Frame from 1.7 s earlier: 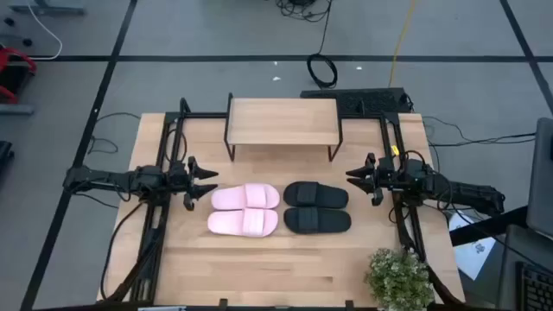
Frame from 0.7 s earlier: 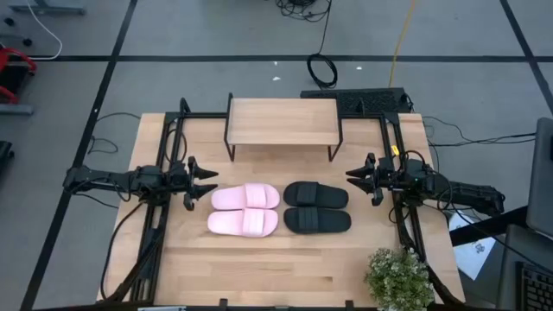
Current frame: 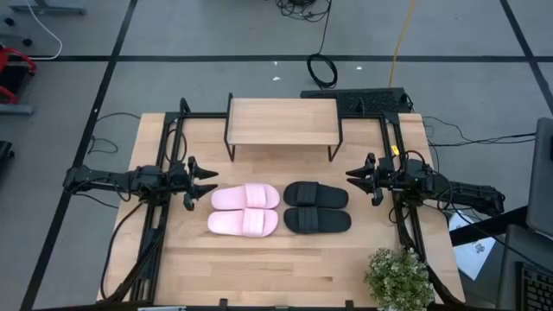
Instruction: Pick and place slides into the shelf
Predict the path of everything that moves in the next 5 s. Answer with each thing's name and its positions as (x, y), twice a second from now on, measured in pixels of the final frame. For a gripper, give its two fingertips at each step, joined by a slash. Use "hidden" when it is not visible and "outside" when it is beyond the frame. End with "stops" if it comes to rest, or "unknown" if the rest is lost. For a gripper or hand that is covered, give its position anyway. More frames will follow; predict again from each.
robot's left gripper: (218, 176)/(218, 187) (218, 176)/(218, 187) (218, 174)/(218, 185) (210, 164)/(207, 173) (209, 161)/(203, 165) (233, 180)/(235, 179) (246, 197)/(251, 194) (245, 197)/(251, 194) (247, 197)/(253, 195) (243, 197)/(249, 194) (229, 186)/(234, 184)
robot's right gripper: (345, 182)/(345, 177) (347, 180)/(346, 175) (364, 164)/(361, 161) (379, 142)/(377, 138) (384, 136)/(382, 133) (390, 132)/(387, 130) (388, 141)/(384, 137) (387, 144)/(383, 140) (388, 146)/(384, 142) (336, 161)/(333, 157) (284, 187)/(284, 187)

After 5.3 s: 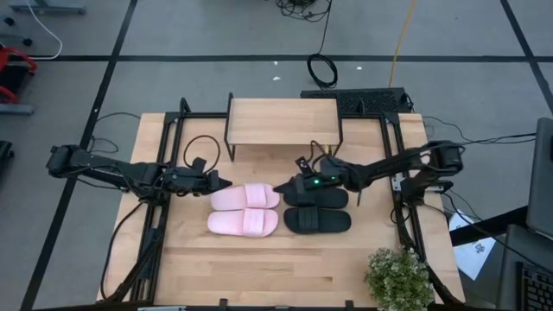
robot's right gripper: (272, 190)/(272, 190) (257, 191)/(260, 190) (262, 194)/(266, 193) (263, 189)/(267, 189) (257, 190)/(261, 189) (262, 193)/(266, 191) (262, 188)/(266, 187) (261, 187)/(265, 186) (256, 192)/(260, 191) (253, 191)/(257, 190) (254, 190)/(255, 190)

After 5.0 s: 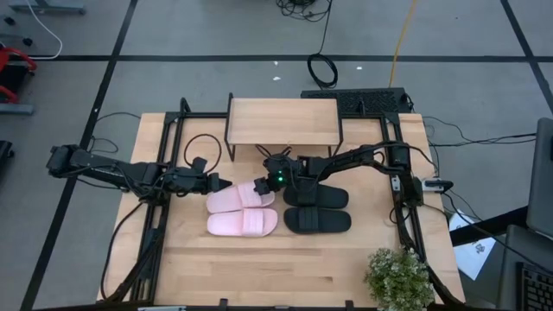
pink slide sandal: (241, 197) (239, 195) (239, 194) (243, 192) (246, 188) (248, 185) (252, 195) (250, 189) (250, 188) (251, 186) (247, 184)
robot's left gripper: (227, 184)/(232, 184) (227, 184)/(232, 184) (227, 184)/(232, 184) (235, 175)/(237, 179) (237, 177)/(237, 183) (227, 164)/(224, 172) (227, 165)/(223, 177) (236, 165)/(235, 180) (243, 168)/(242, 184) (244, 171)/(243, 186) (250, 170)/(248, 185)
robot's right gripper: (254, 190)/(255, 190) (252, 185)/(252, 185) (249, 182)/(249, 182) (254, 176)/(254, 176) (255, 180)/(255, 180) (259, 173)/(259, 173) (264, 175)/(264, 175) (265, 173)/(265, 173) (265, 168)/(265, 168) stops

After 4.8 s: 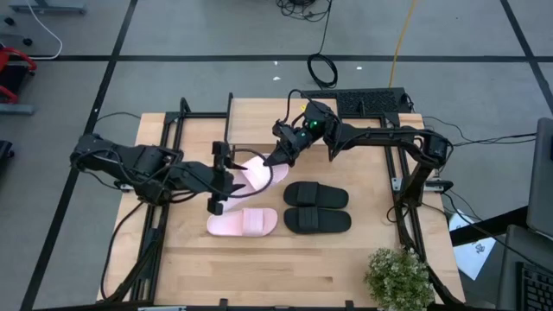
pink slide sandal: (250, 184) (244, 183) (238, 182) (230, 179) (231, 158) (245, 134) (251, 123) (251, 117) (248, 117) stops
robot's left gripper: (248, 169)/(246, 185) (253, 165)/(251, 179) (256, 166)/(255, 167) (233, 156)/(233, 156) (227, 135)/(227, 135) (234, 112)/(234, 112) (245, 104)/(245, 104) (244, 98)/(244, 98) (242, 95)/(242, 95) (242, 101)/(242, 101) (240, 100)/(240, 100)
robot's right gripper: (265, 165)/(265, 165) (264, 166)/(264, 166) (264, 165)/(264, 165) (264, 154)/(264, 155) (265, 128)/(264, 128) (296, 87)/(296, 87) (329, 72)/(328, 72) (323, 76)/(323, 76) stops

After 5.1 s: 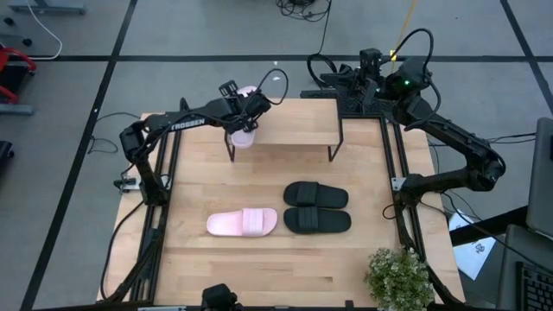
robot's left gripper: (240, 100)/(240, 100) (239, 100)/(240, 102) (239, 99)/(242, 105) (236, 96)/(242, 105) (230, 106)/(237, 117) (225, 184)/(228, 192) (239, 220)/(245, 223) (244, 225)/(250, 224) stops
robot's right gripper: (323, 77)/(322, 76) (323, 77)/(322, 77) (323, 77)/(322, 77) (321, 78)/(321, 78) (321, 78)/(321, 78) (321, 80)/(320, 80) (319, 88)/(319, 87) stops

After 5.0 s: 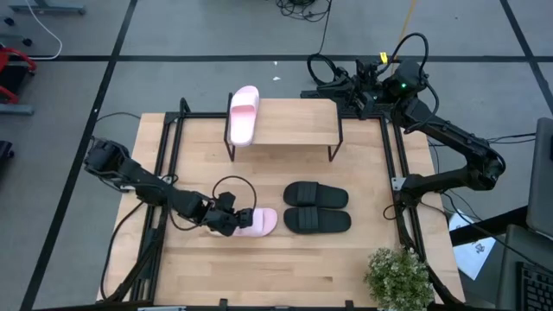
pink slide sandal: (243, 222) (242, 221) (238, 208) (230, 162) (250, 134) (264, 104) (269, 90) stops
robot's left gripper: (244, 223)/(252, 222) (254, 227)/(256, 227) (253, 210)/(253, 210) (237, 152)/(237, 152) (256, 114)/(256, 114) (270, 91)/(270, 91) (274, 72)/(274, 72) stops
robot's right gripper: (320, 90)/(319, 89) (320, 90)/(319, 89) (322, 101)/(321, 100) (326, 124)/(325, 123) (327, 97)/(326, 96) (346, 78)/(346, 76) (362, 56)/(361, 54) (370, 53)/(370, 51) stops

